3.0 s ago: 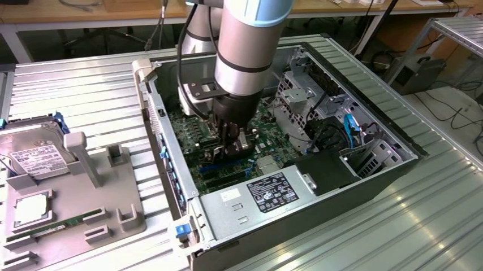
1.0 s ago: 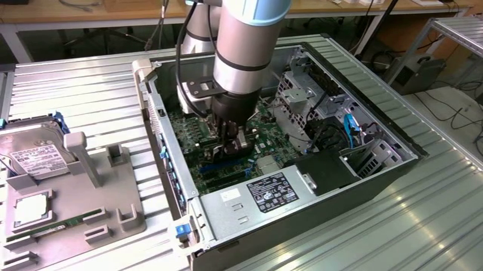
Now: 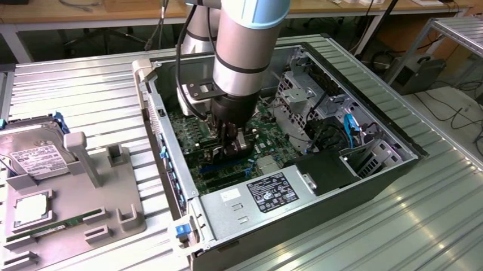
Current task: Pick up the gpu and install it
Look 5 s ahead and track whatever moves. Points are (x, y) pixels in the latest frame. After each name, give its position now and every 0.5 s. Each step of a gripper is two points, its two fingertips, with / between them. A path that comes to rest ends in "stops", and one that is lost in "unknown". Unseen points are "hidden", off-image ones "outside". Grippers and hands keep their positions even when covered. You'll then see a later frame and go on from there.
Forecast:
gripper: (221, 148)/(224, 155) (221, 148)/(224, 155) (221, 149)/(224, 155) (221, 148)/(225, 156) (221, 146)/(225, 155) (222, 138)/(226, 148) (222, 139)/(224, 143) (219, 142)/(219, 142) stops

